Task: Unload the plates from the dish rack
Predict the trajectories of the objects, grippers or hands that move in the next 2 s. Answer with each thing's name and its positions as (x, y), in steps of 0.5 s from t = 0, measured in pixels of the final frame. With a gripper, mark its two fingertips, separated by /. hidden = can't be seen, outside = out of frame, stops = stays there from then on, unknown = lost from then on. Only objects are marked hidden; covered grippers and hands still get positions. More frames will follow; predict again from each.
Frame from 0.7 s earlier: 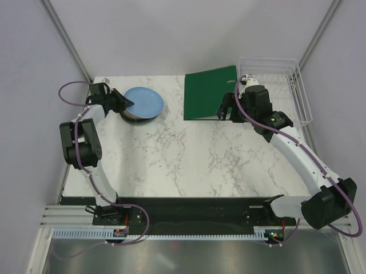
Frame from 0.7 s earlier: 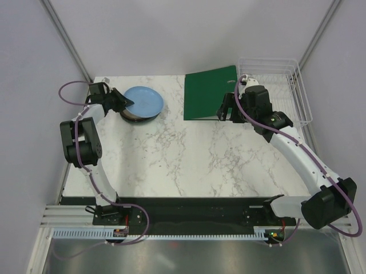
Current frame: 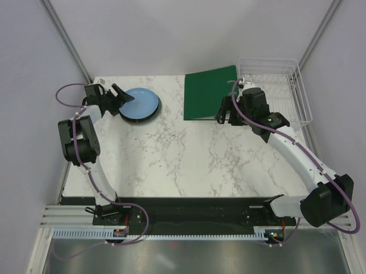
robot's left gripper: (124, 109)/(133, 99) (120, 110)/(131, 99) (114, 104)/(126, 95) (112, 101)/(130, 102) unknown
robot's right gripper: (216, 117)/(232, 118) (216, 119)/(233, 119) (228, 115)/(248, 115) (254, 116)/(276, 119) unknown

